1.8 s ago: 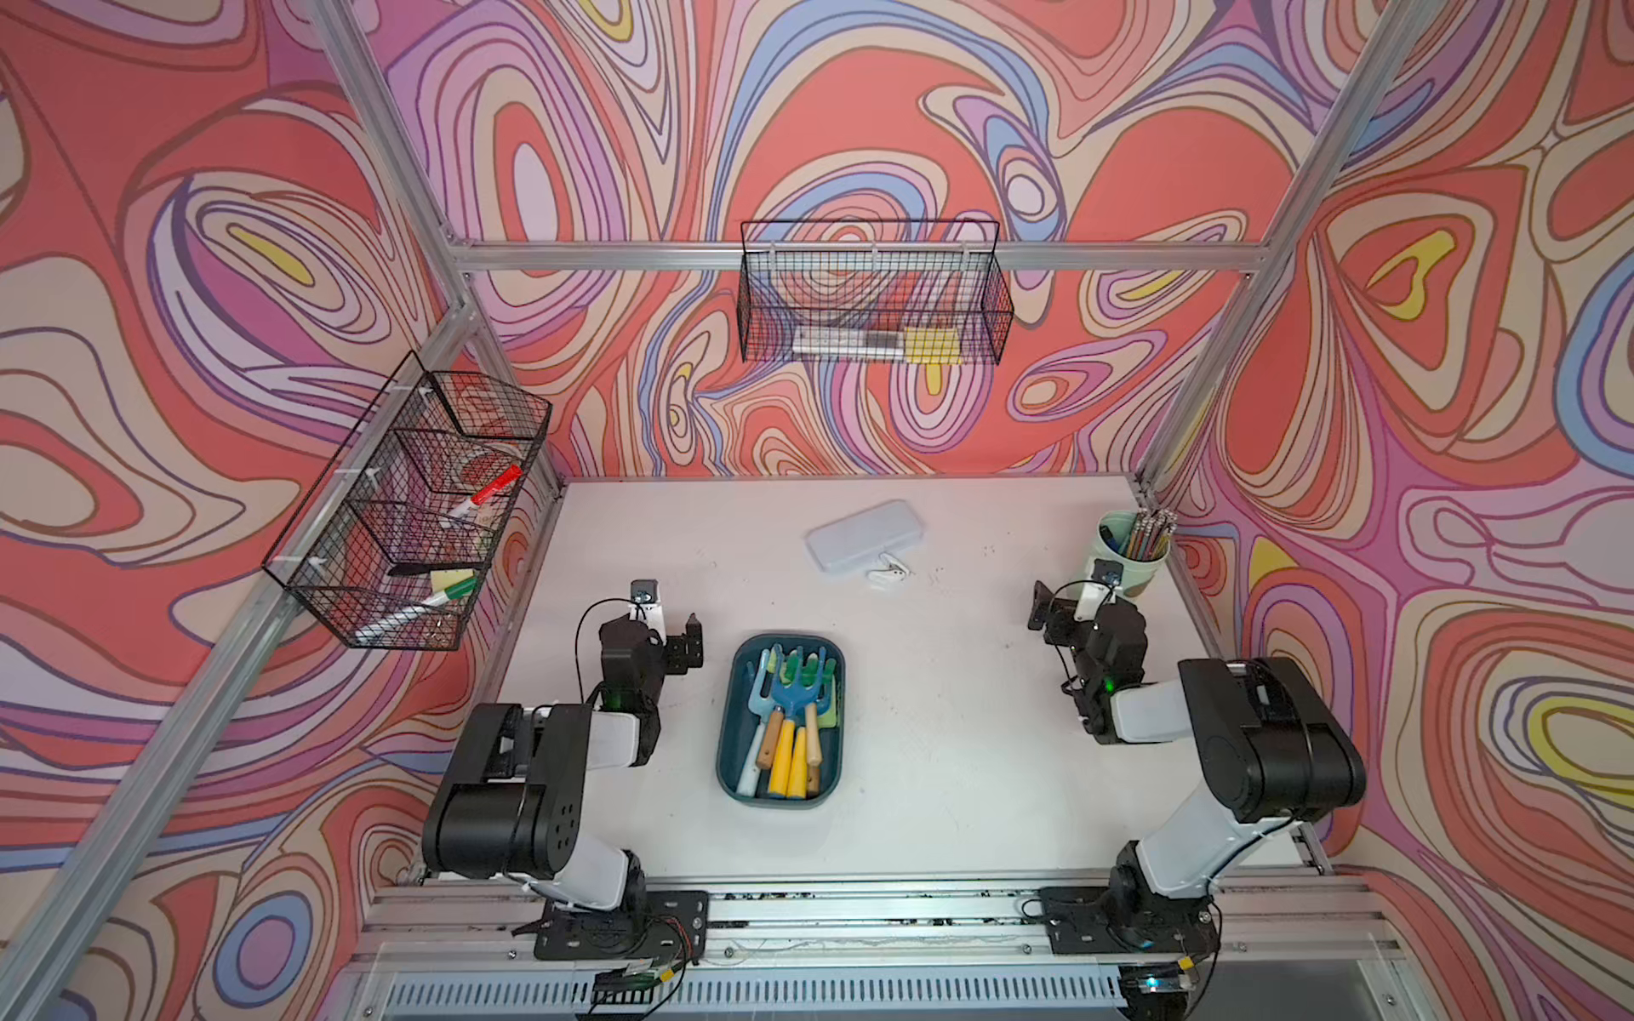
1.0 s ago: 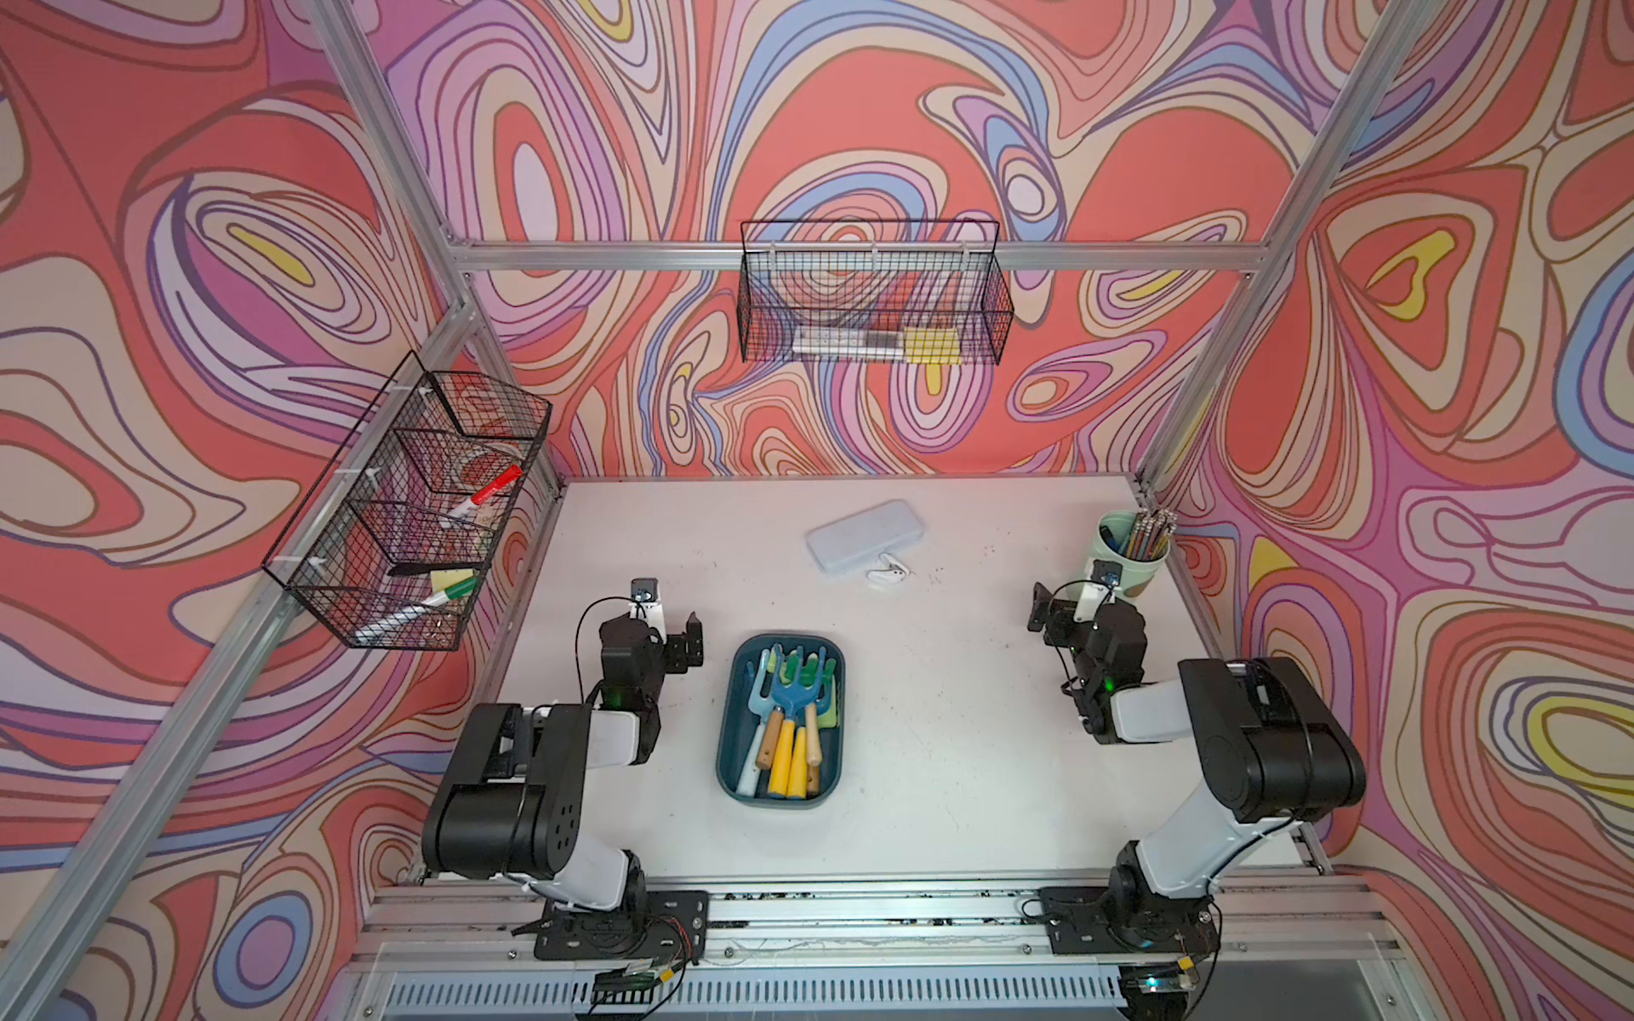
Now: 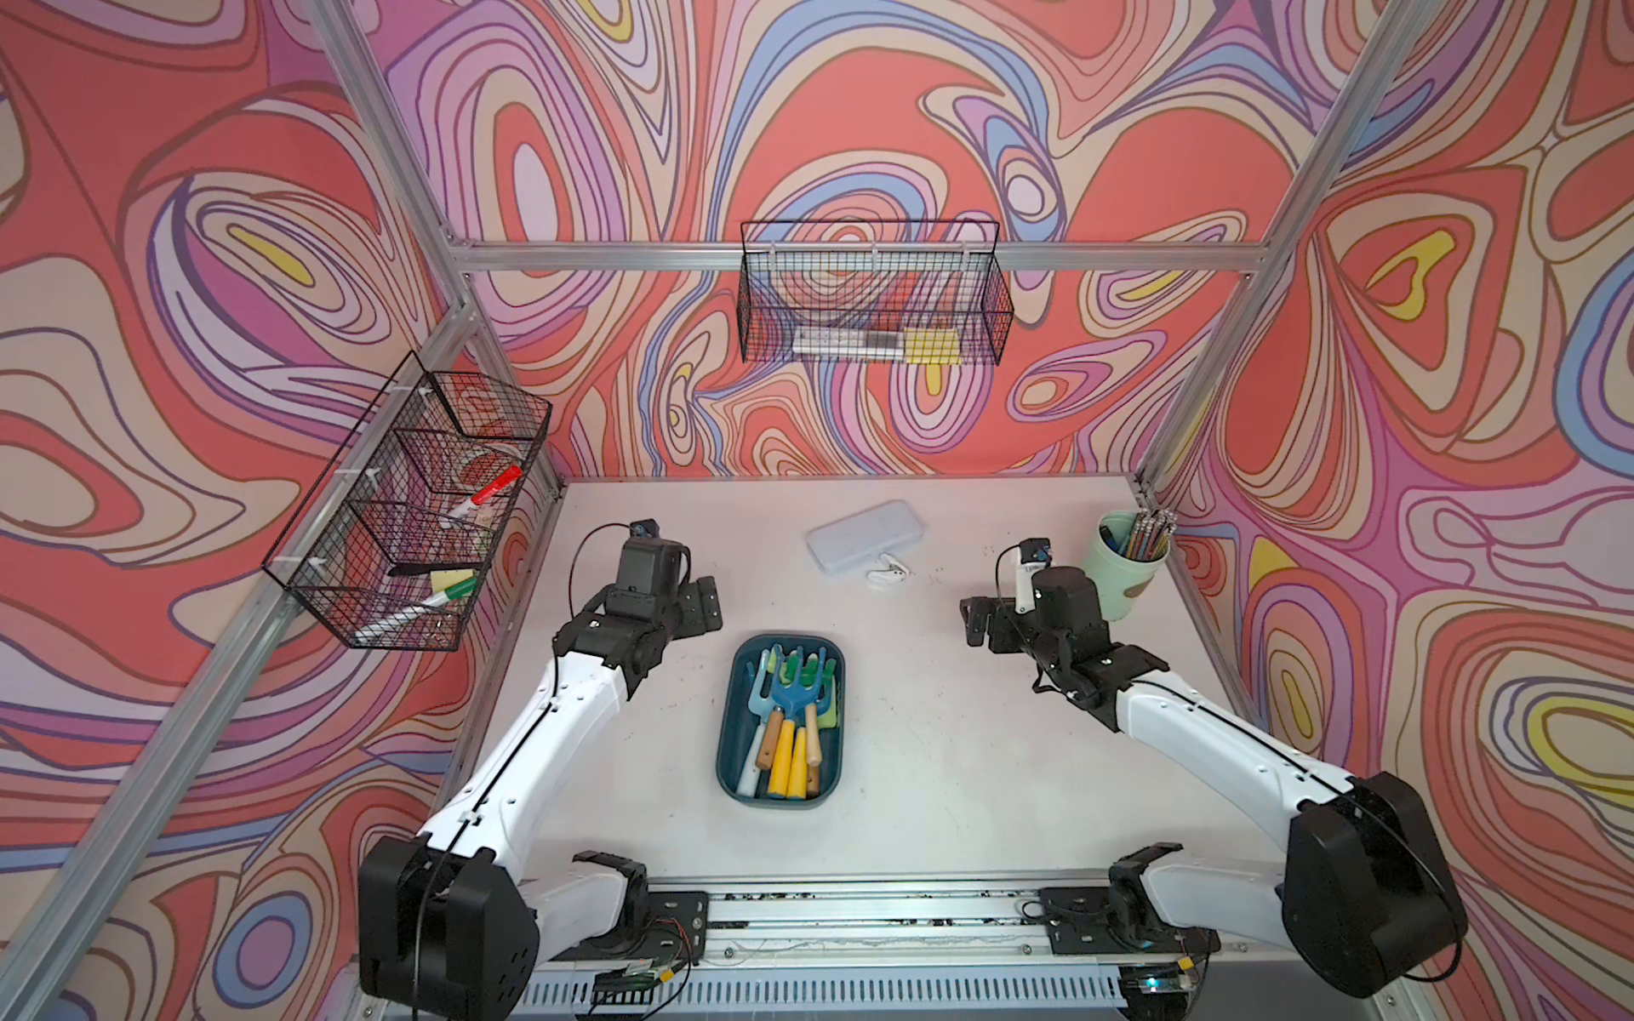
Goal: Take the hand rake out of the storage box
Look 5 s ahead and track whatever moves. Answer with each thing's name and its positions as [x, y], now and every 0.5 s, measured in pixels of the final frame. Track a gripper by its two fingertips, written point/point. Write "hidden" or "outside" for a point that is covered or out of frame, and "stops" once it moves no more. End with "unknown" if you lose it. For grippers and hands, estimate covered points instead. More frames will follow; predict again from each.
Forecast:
blue rake with yellow handle: [789, 725] [789, 725] [789, 725] [788, 725] [785, 725] [778, 722] [774, 713] [787, 687] [839, 669] [878, 671] [886, 679]
robot's left gripper: [647, 608]/[709, 596] [747, 722]/[792, 726] [776, 727]/[808, 731] [784, 728]/[807, 731] [778, 728]/[797, 729] [775, 726]/[786, 727] [766, 714]/[777, 714] [766, 696]/[778, 696] [844, 661]/[856, 661] [882, 670]/[894, 670] [881, 681]/[892, 680]
robot's right gripper: [964, 605]/[1024, 604] [959, 651]/[1019, 653] [946, 669]/[1005, 672] [937, 677]/[995, 678] [931, 680]/[989, 681] [933, 678]/[992, 680] [938, 675]/[997, 677] [933, 664]/[992, 667] [948, 661]/[1009, 671] [971, 672]/[1034, 689] [986, 668]/[1051, 689]

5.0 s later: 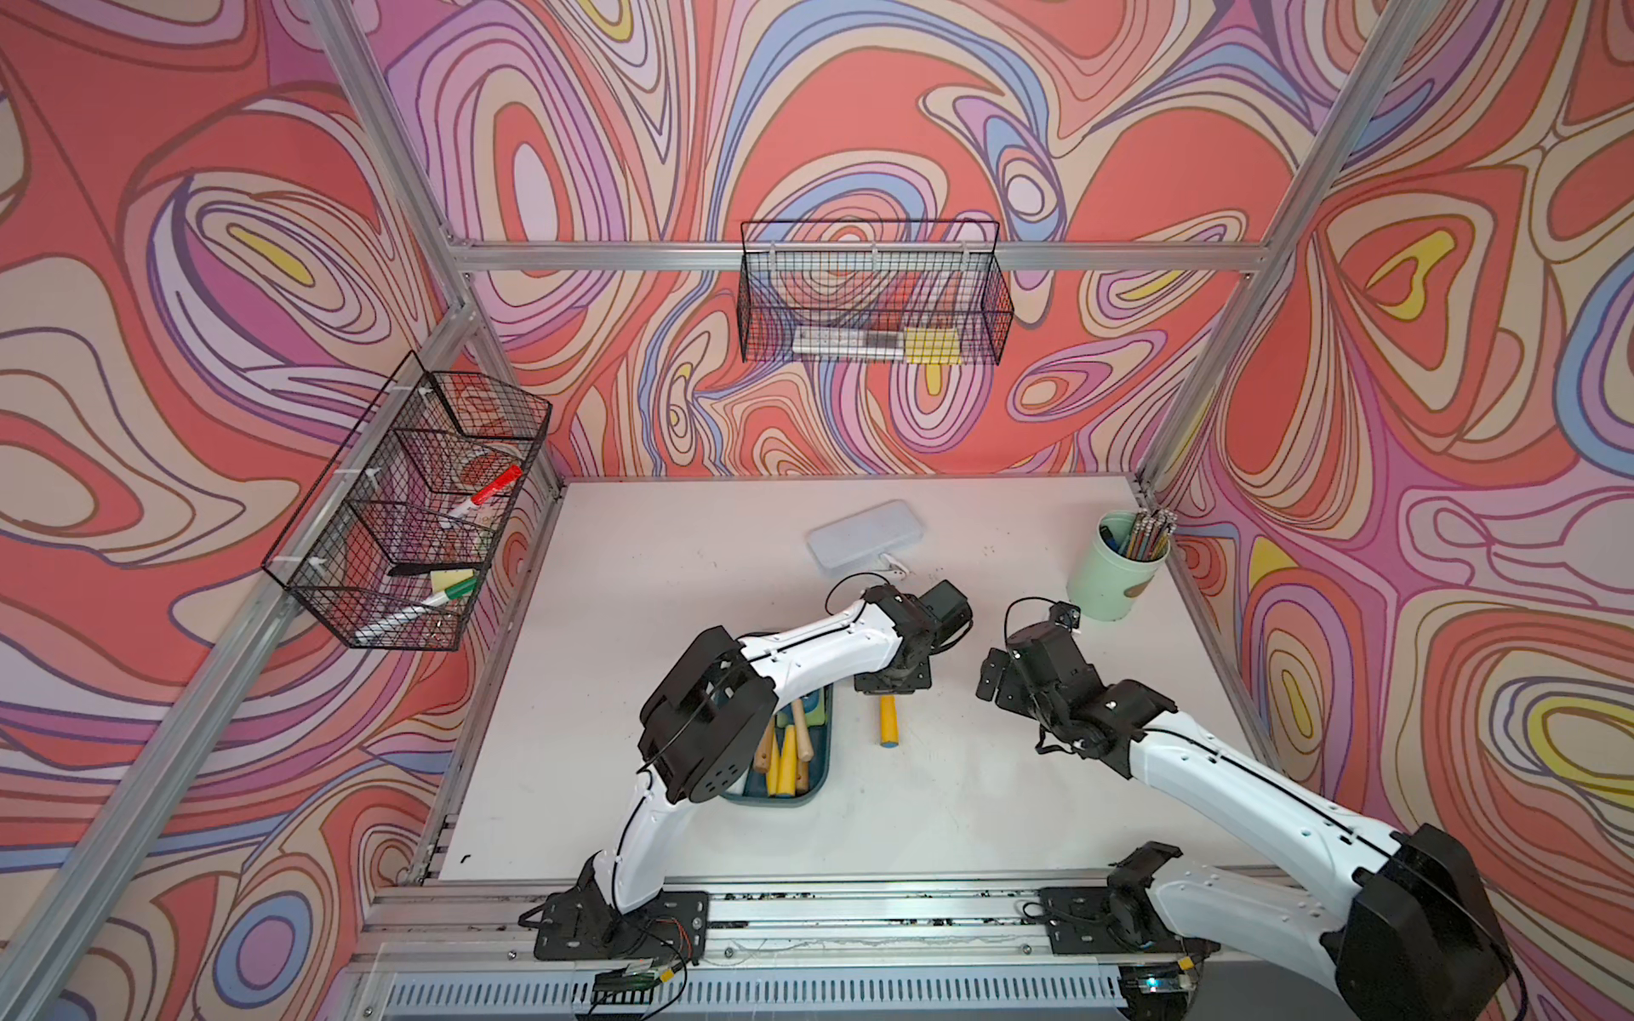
dark green rake with wooden handle: [797, 707] [797, 707] [797, 707] [797, 707] [797, 707] [797, 707] [795, 707] [792, 707] [790, 688] [844, 662] [906, 670]
robot's left gripper: [882, 682]/[892, 681] [874, 687]/[884, 686] [871, 689]/[885, 688] [864, 689]/[895, 687] [837, 639]/[870, 634] [780, 701]/[805, 697] [787, 712]/[806, 710] [787, 713]/[800, 712] [783, 703]/[792, 702] [843, 657]/[854, 657] [913, 677]/[923, 677]

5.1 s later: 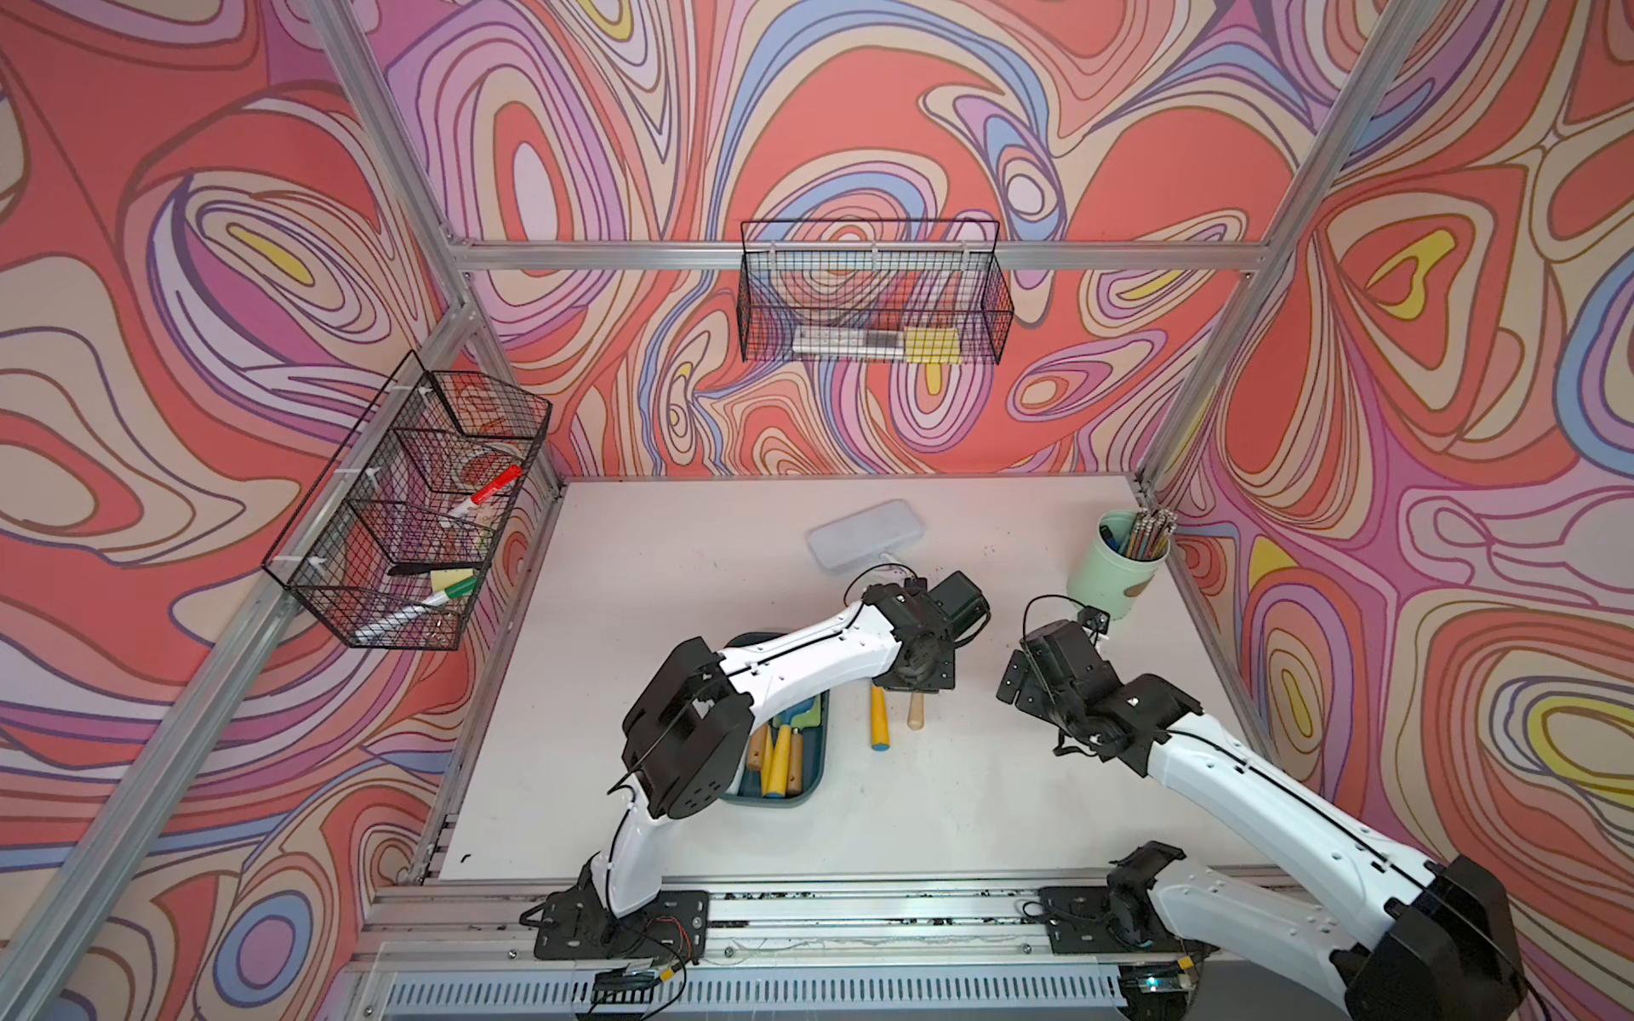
robot's left gripper: [916, 679]/[926, 679] [919, 693]/[928, 693] [916, 697]/[925, 696] [922, 689]/[931, 689] [922, 692]/[932, 692] [919, 698]/[929, 697] [915, 701]/[935, 698] [905, 671]/[932, 668] [782, 674]/[807, 672] [745, 727]/[765, 725] [751, 732]/[771, 730]
robot's right gripper: [1012, 673]/[1079, 701] [1012, 677]/[1080, 705] [1012, 677]/[1080, 705] [1010, 677]/[1077, 705] [1010, 679]/[1076, 707] [1009, 678]/[1075, 706] [1008, 678]/[1074, 705] [1008, 679]/[1074, 706] [988, 679]/[1053, 699] [973, 678]/[1037, 695] [968, 680]/[1031, 696]

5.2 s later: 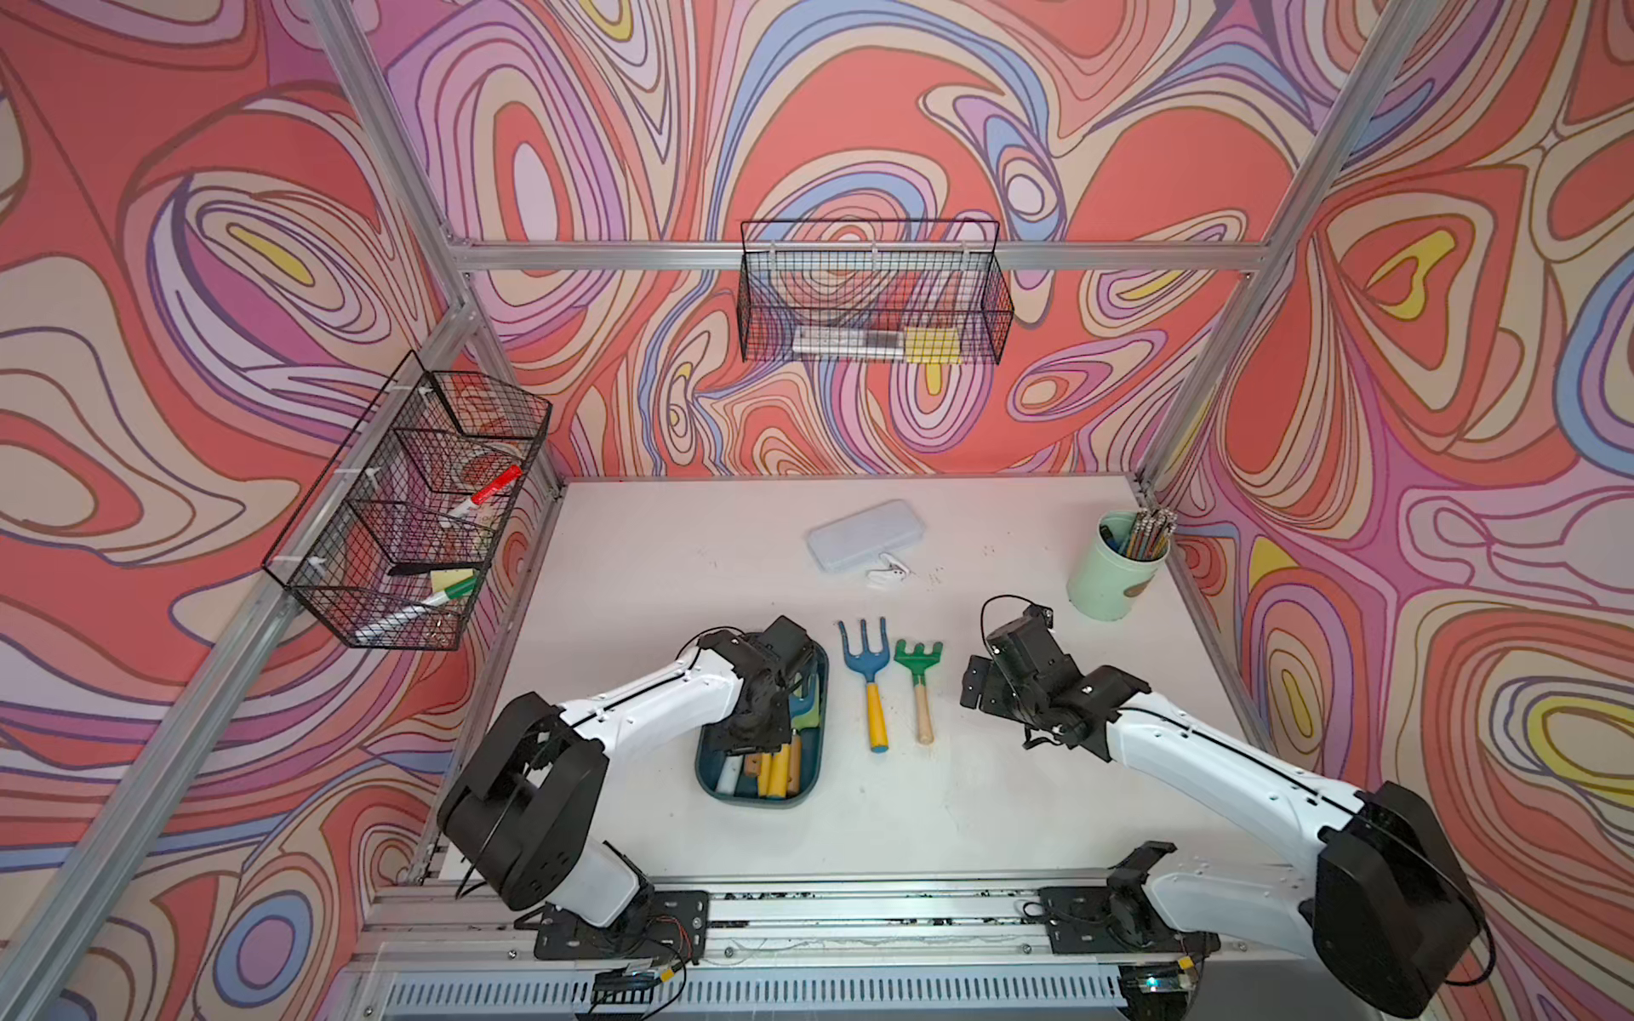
lime green rake with wooden handle: [761, 717] [767, 706] [789, 683] [813, 663] [821, 656] [829, 656] [867, 655] [921, 677] [976, 699] [977, 690] [982, 687]
robot's left gripper: [746, 748]/[765, 745] [747, 741]/[762, 739] [784, 711]/[799, 708] [805, 701]/[820, 700] [812, 697]/[827, 696] [817, 693]/[831, 691] [790, 690]/[831, 684] [768, 700]/[812, 694] [763, 700]/[808, 695] stops
robot's right gripper: [967, 680]/[1030, 696] [950, 675]/[1012, 688] [869, 636]/[906, 642] [814, 640]/[836, 643] [811, 655]/[833, 658] [812, 656]/[821, 659] [862, 652]/[872, 657] [980, 679]/[990, 686] [972, 704]/[982, 710] [963, 693]/[973, 697] [970, 688]/[988, 696]

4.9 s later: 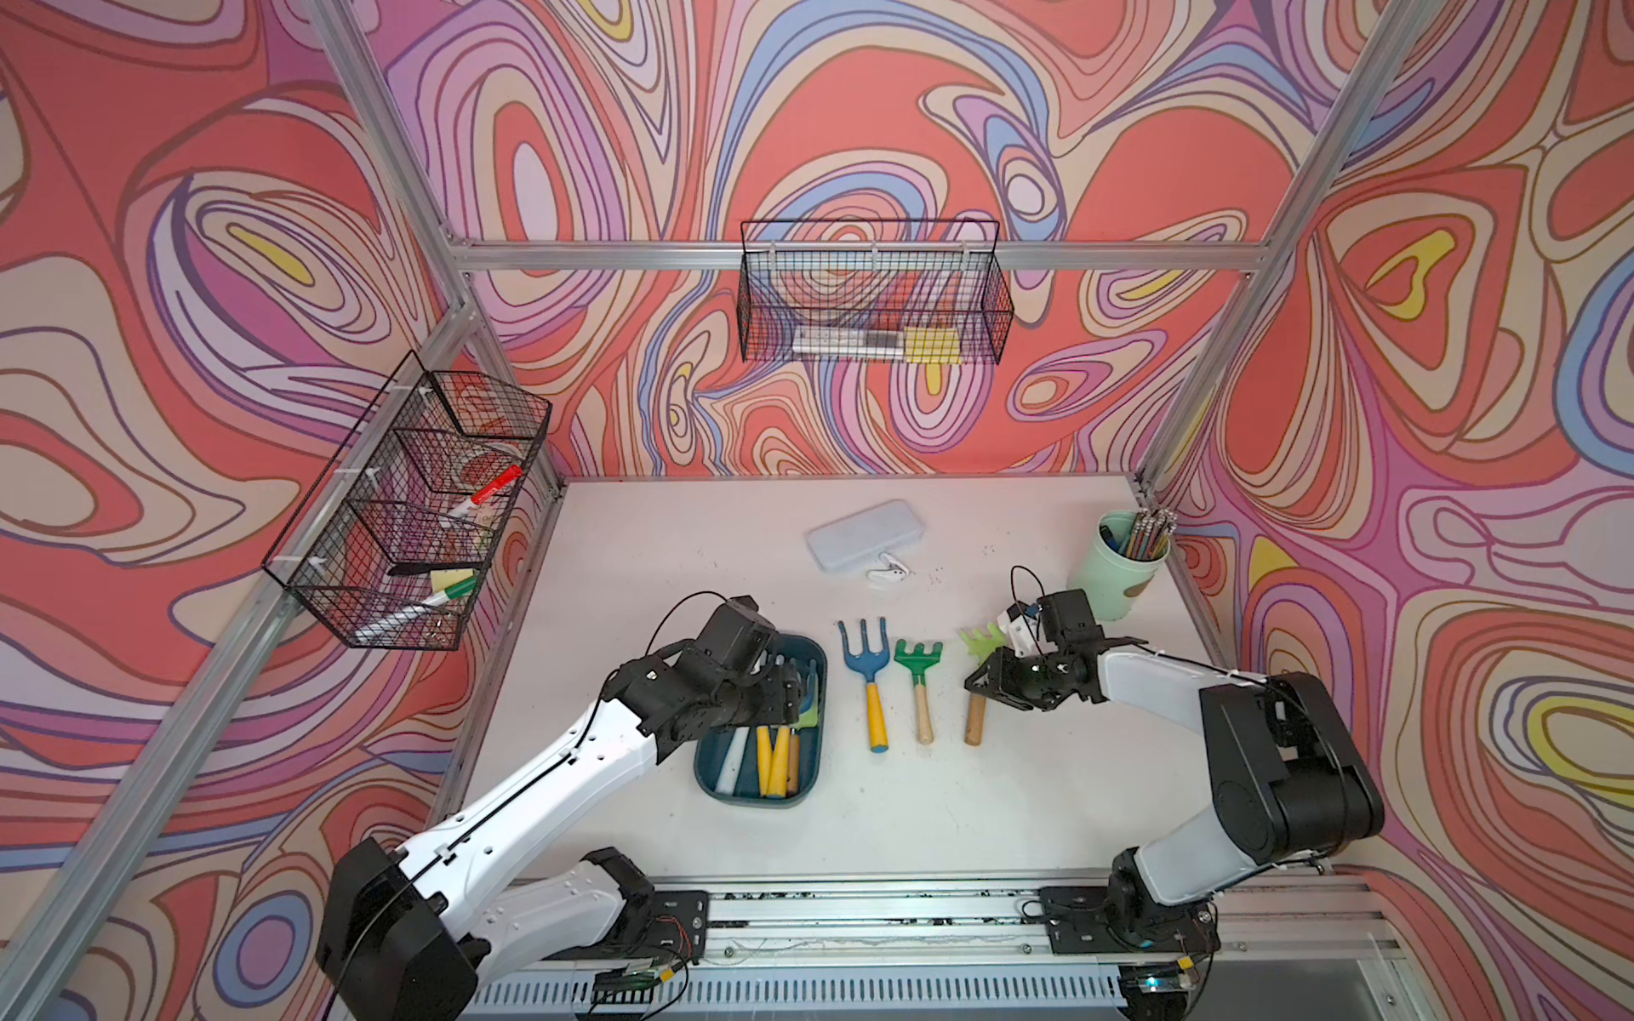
pale blue hand fork: [743, 720] [743, 720] [743, 720] [743, 720] [743, 720] [743, 720] [743, 720] [743, 720] [743, 720] [740, 712] [749, 684]
robot's left gripper: [754, 698]/[800, 694] [753, 697]/[799, 695] [754, 698]/[801, 696] [754, 698]/[801, 696] [754, 698]/[800, 696] [744, 699]/[791, 697] [718, 711]/[759, 712] [723, 732]/[749, 736] [729, 746]/[751, 748] [730, 734]/[744, 736] [720, 703]/[734, 705]

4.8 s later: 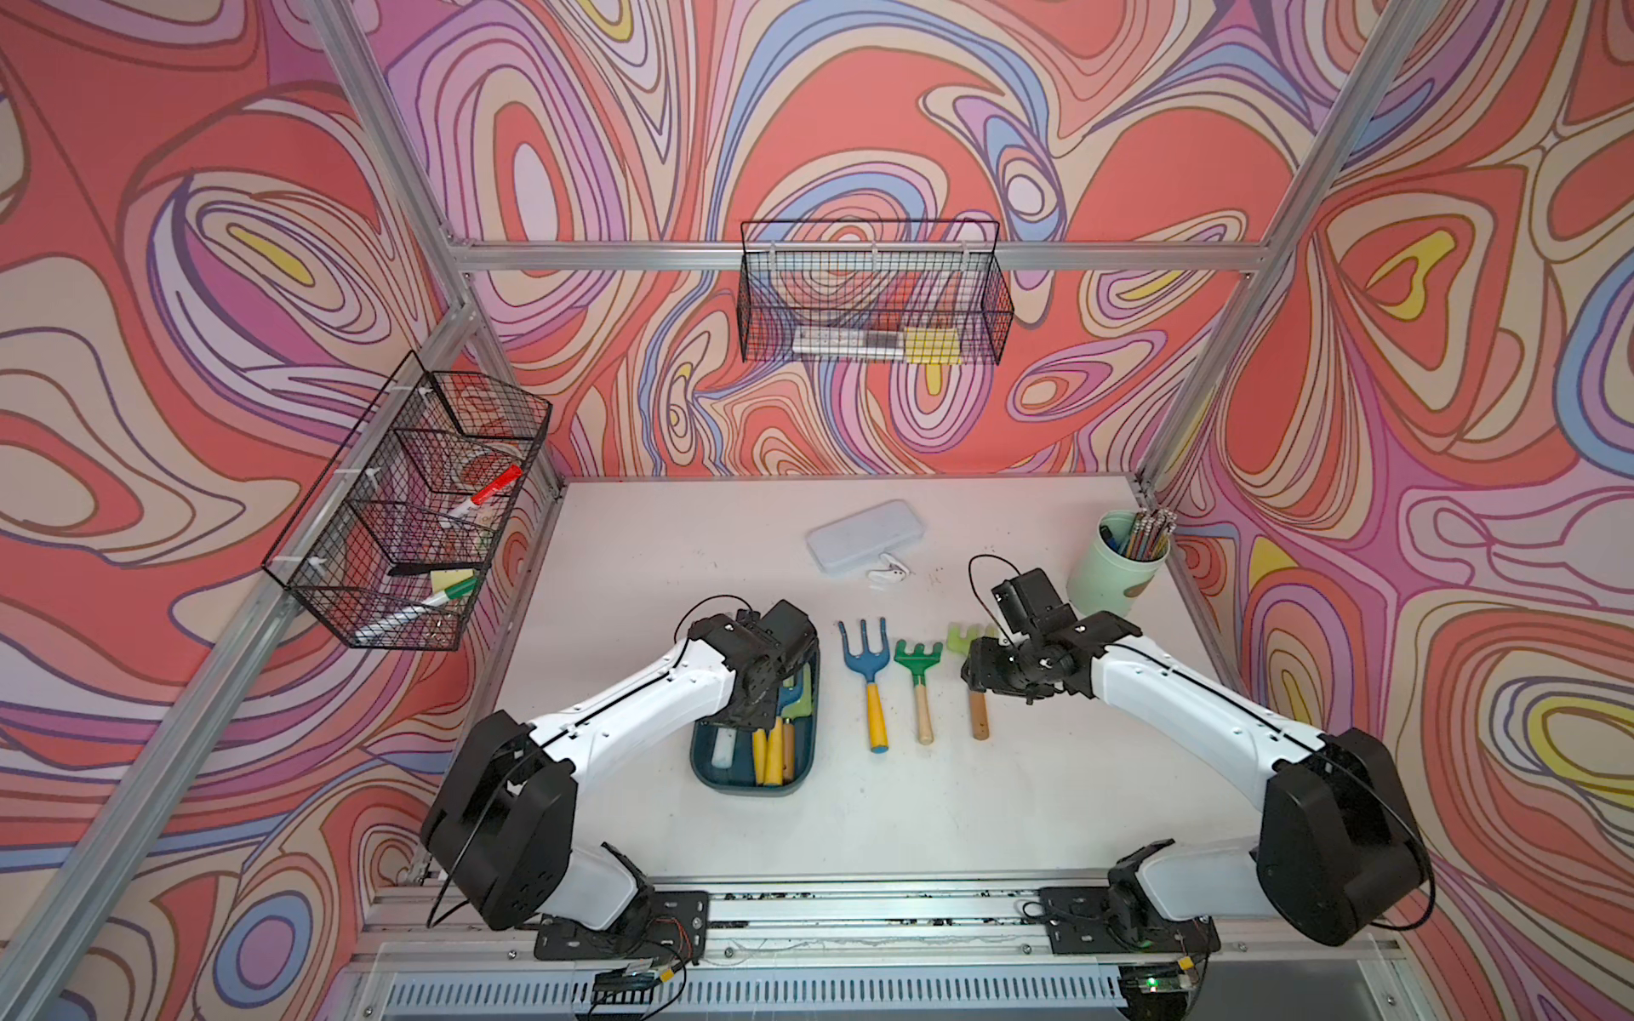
pale blue hand fork: [738, 692] [767, 673] [796, 655] [806, 652] [906, 632] [1012, 627] [1027, 685] stops
robot's left gripper: [725, 711]/[739, 713] [748, 700]/[762, 700] [796, 677]/[810, 677] [804, 677]/[817, 678] [802, 678]/[832, 681] [779, 678]/[810, 684] [760, 686]/[792, 692] stops
robot's right gripper: [964, 674]/[1000, 679] [915, 646]/[945, 651] [810, 634]/[838, 639] [795, 628]/[811, 632] [825, 619]/[830, 620] [1011, 613]/[1016, 615] [1025, 675]/[1031, 677] [1016, 679]/[1021, 680] [1012, 679]/[1019, 681] [1008, 674]/[1027, 678] [1019, 671]/[1041, 678]

